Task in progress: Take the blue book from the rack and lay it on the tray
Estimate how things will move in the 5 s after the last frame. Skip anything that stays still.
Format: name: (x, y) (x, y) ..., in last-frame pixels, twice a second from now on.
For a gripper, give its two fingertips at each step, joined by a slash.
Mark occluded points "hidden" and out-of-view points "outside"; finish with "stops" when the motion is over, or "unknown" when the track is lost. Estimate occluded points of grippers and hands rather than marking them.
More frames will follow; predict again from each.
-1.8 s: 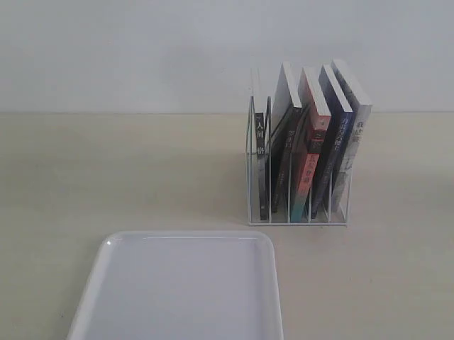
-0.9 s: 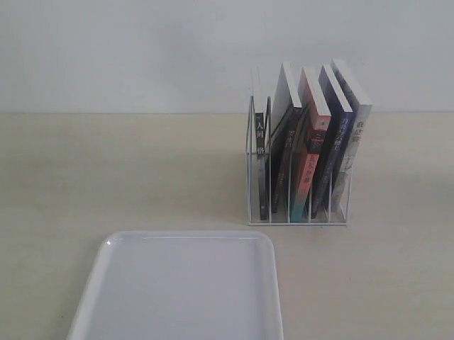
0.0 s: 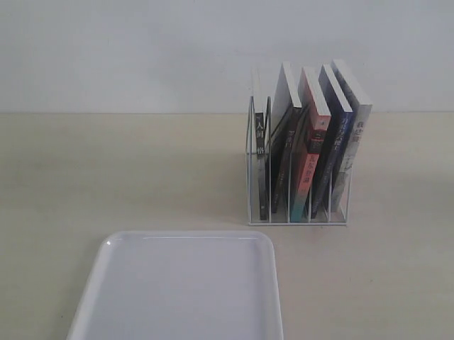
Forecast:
grey-white patterned book: (347, 134) (347, 134) (347, 134) (347, 134) (350, 134) (365, 91) (376, 63) (383, 51) (382, 58) (375, 78) (365, 109)
black robot gripper: outside (411, 74)/(435, 75) (360, 80)/(384, 79) (348, 97)/(370, 95) (355, 101)/(373, 99) (371, 54)/(395, 50) outside outside outside (384, 33)/(414, 28) (372, 53)/(400, 52)

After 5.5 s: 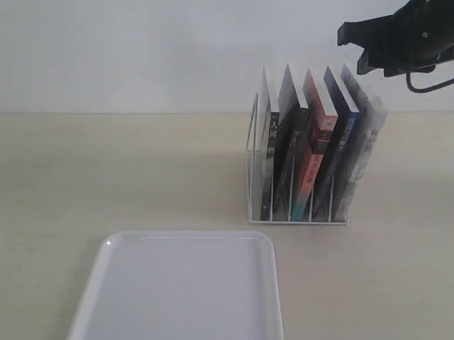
dark brown book: (288, 135) (283, 136) (284, 136) (284, 136) (283, 135) (282, 133) (293, 95) (301, 69) (296, 93) (291, 129) (289, 144)
black robot gripper: (360, 73)/(387, 76) (350, 44)/(377, 45) (297, 49)/(325, 48) (269, 75)/(296, 75) (276, 95)/(297, 94) (279, 101)/(296, 100) (295, 47)/(315, 45) (308, 9)/(330, 7) (301, 37)/(323, 35) (287, 65)/(312, 64) (309, 66)/(339, 65)

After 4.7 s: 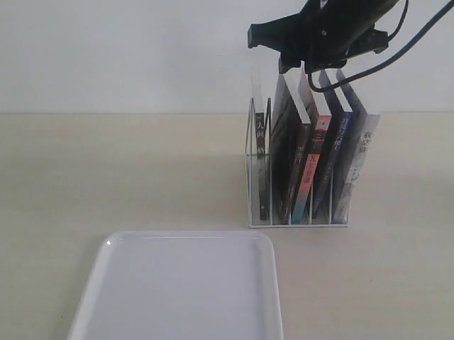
blue book: (331, 140) (331, 140) (331, 140) (331, 140) (330, 138) (331, 136) (343, 111) (376, 69) (386, 55) (315, 83) (277, 158)
dark brown book: (289, 145) (288, 144) (287, 143) (287, 143) (287, 143) (287, 143) (288, 143) (291, 144) (279, 144) (279, 144) hidden
black robot gripper: (281, 72)/(309, 72) (328, 62)/(359, 60) (338, 81)/(370, 78) (333, 109)/(354, 108) (333, 109)/(351, 107) (334, 111)/(355, 109) (348, 79)/(369, 77) (392, 15)/(418, 12) outside (292, 37)/(337, 28) (280, 113)/(310, 110)

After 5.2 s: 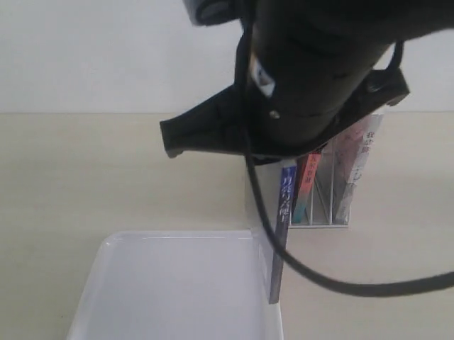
blue book: (270, 201) (260, 230) (250, 240) (248, 251) (244, 253) (231, 259) (218, 264) (180, 291) (166, 300) stops
black robot gripper: (272, 164)/(292, 164) (250, 196)/(270, 196) (238, 208)/(257, 207) (229, 222)/(249, 220) (220, 225)/(239, 223) (193, 229)/(211, 224) (169, 232)/(186, 223) (146, 218)/(187, 215) (140, 211)/(188, 210) (138, 224)/(184, 223) (135, 241)/(178, 241)

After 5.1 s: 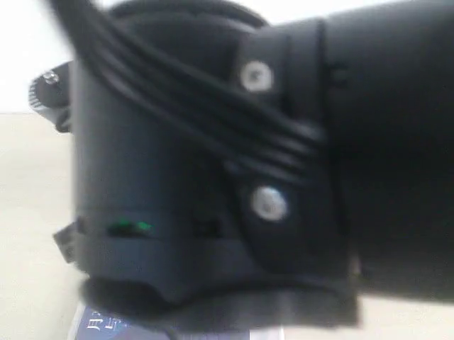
black robot gripper: (135, 244)/(177, 244) (179, 257)/(215, 251) (181, 261)/(216, 254) (265, 255)/(295, 252) (350, 250)/(374, 250) (434, 244)/(453, 248) outside outside outside outside outside

